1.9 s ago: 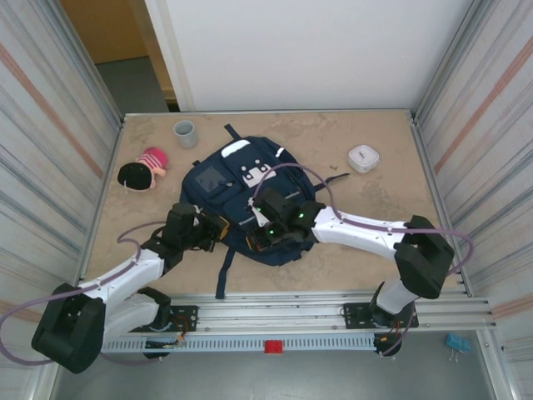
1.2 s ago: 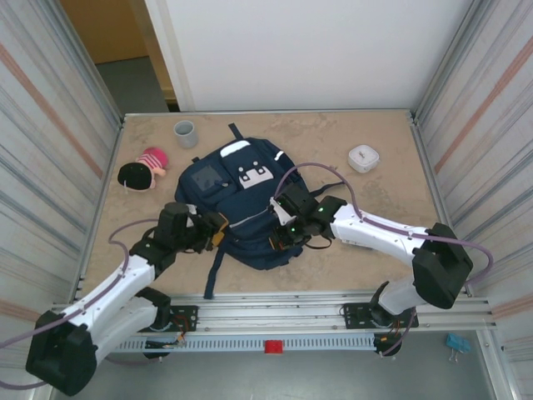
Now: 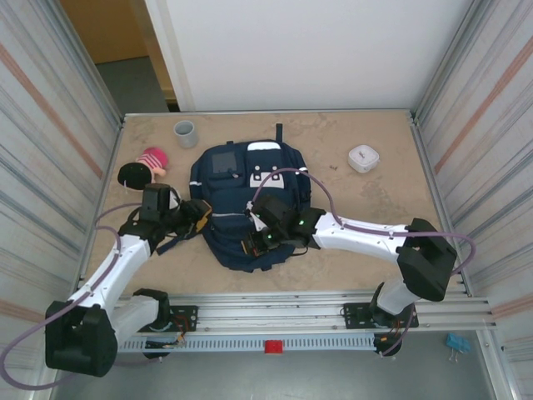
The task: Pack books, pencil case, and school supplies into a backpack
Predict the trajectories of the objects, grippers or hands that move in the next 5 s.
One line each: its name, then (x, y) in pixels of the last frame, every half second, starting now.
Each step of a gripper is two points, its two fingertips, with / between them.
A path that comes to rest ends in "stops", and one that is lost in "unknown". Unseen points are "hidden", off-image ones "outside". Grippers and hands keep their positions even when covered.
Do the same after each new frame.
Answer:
robot's left gripper: (207, 218)/(211, 210) (225, 242)/(231, 231) (232, 238)/(233, 237) (233, 236)/(233, 235) (234, 233)/(234, 233) (218, 233)/(219, 232) (201, 220)/(215, 215) (248, 227)/(252, 248) (258, 230)/(258, 231) (251, 231)/(251, 232) (251, 233)/(251, 233)
robot's right gripper: (245, 245)/(246, 245) (245, 247)/(245, 247) (245, 246)/(246, 246) (245, 243)/(248, 243) (242, 243)/(252, 241) (271, 237)/(272, 237) (274, 237)/(274, 237) (271, 237)/(272, 236) (272, 232)/(273, 232) (295, 210)/(295, 210) (295, 198)/(295, 198)

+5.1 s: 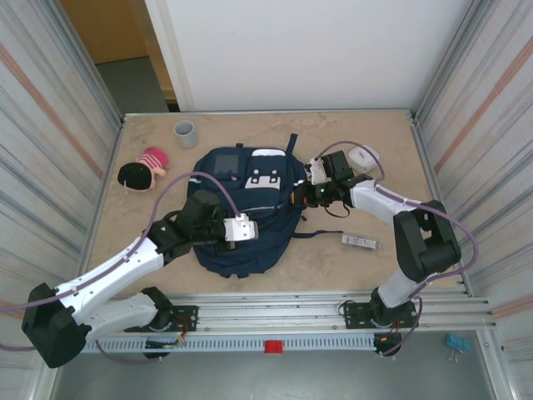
navy blue backpack: (247, 210) (246, 210) (250, 204) (260, 200) (240, 209) (242, 209) stops
robot's left gripper: (251, 231)/(251, 232) (248, 230)/(248, 231) (249, 242)/(249, 242) (243, 217)/(249, 240) (254, 207)/(270, 228) (253, 214)/(262, 226) (224, 201)/(235, 226) (231, 218)/(231, 242) (232, 227)/(233, 234) (235, 227)/(235, 227) (235, 224)/(235, 224)
robot's right gripper: (295, 197)/(296, 197) (294, 195)/(294, 195) (299, 184)/(300, 184) (300, 177)/(301, 177) (279, 193)/(280, 193) (281, 195)/(288, 194) (298, 188)/(312, 187) (293, 210)/(306, 206) (291, 208)/(304, 204) (278, 209)/(289, 206) (272, 214)/(279, 210)

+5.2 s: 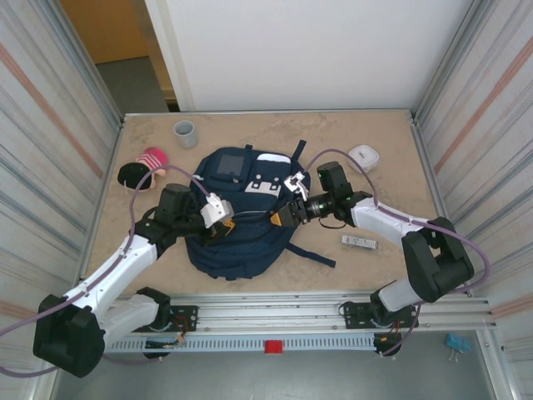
navy blue backpack: (245, 212) (245, 212) (245, 212) (246, 211) (252, 207) (255, 205) stops
robot's left gripper: (234, 223)/(234, 224) (235, 222)/(235, 222) (235, 221)/(235, 222) (234, 220)/(234, 220) (245, 214)/(245, 214) (243, 199)/(254, 217) (240, 208)/(243, 220) (248, 219)/(249, 219) (251, 216)/(251, 216) (249, 221)/(249, 221) (248, 221)/(248, 221)
robot's right gripper: (271, 218)/(275, 215) (276, 215)/(282, 212) (271, 212)/(273, 210) (271, 212)/(271, 212) (270, 216)/(270, 216) (275, 217)/(275, 216) (282, 215)/(283, 215) (289, 207)/(290, 207) (270, 215)/(271, 215) (294, 195)/(304, 198) (279, 195)/(287, 205)

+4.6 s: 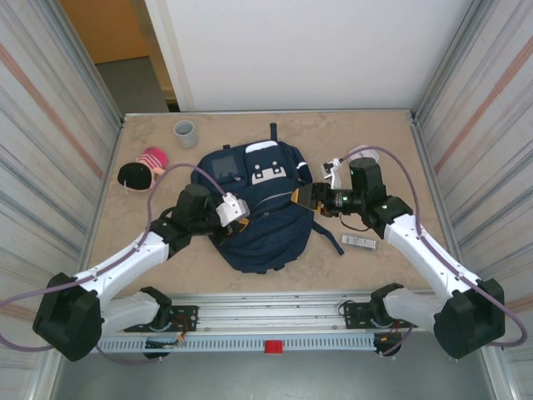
robot's left gripper: (248, 220)/(248, 220) (248, 221)/(248, 221) (244, 218)/(244, 218) (227, 200)/(234, 209) (223, 222)/(235, 226) (232, 225)/(246, 226) (240, 217)/(251, 219) (241, 216)/(252, 218) (245, 220)/(249, 221) (228, 223)/(229, 223) (236, 220)/(237, 220)
robot's right gripper: (293, 195)/(302, 200) (278, 194)/(285, 204) (277, 193)/(278, 194) (279, 197)/(280, 199) (272, 197)/(273, 198) (267, 198)/(268, 199) (263, 198)/(263, 200) (262, 199)/(263, 200) (262, 199)/(263, 200) (284, 190)/(285, 192) (264, 191)/(269, 199)

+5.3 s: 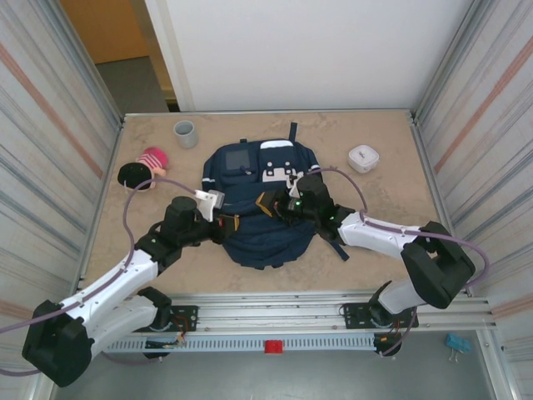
robot's left gripper: (238, 221)/(238, 221) (233, 218)/(233, 218) (235, 217)/(236, 217) (225, 206)/(226, 206) (209, 196)/(222, 197) (194, 198)/(213, 195) (199, 202)/(219, 196) (217, 197)/(241, 194) (223, 196)/(248, 194) (223, 193)/(246, 189) (219, 193)/(242, 188)
robot's right gripper: (259, 198)/(260, 200) (270, 193)/(271, 195) (255, 200)/(257, 202) (257, 193)/(258, 194) (258, 188)/(259, 189) (241, 179)/(242, 180) (248, 186)/(259, 192) (318, 191)/(332, 199) (364, 243)/(376, 258) (362, 236)/(372, 254) (359, 234)/(367, 253)

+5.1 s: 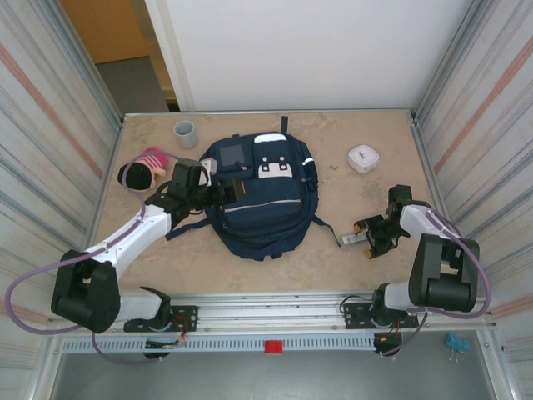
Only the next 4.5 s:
navy blue backpack: (259, 194) (259, 194) (259, 194) (259, 194) (259, 194) (259, 194) (263, 202) (266, 209) (270, 217) (271, 221)
clear plastic pencil case: (359, 238) (357, 228) (359, 227) (366, 216) (373, 206) (381, 195) (371, 191) (362, 186) (353, 182) (296, 227)
robot's left gripper: (219, 193)/(242, 188) (219, 193)/(242, 188) (215, 196)/(238, 191) (214, 196)/(237, 191) (231, 190)/(250, 200) (256, 202)/(266, 225) (256, 193)/(264, 209) (268, 206)/(271, 214) (278, 210)/(278, 211) (275, 202)/(275, 202)
robot's right gripper: (359, 233)/(367, 251) (355, 225)/(365, 242) (353, 223)/(367, 236) (353, 227)/(364, 234) (361, 205)/(371, 214) (370, 194)/(379, 201) (370, 193)/(379, 199) (366, 192)/(376, 196) (344, 189)/(355, 186) (293, 232)/(298, 218)

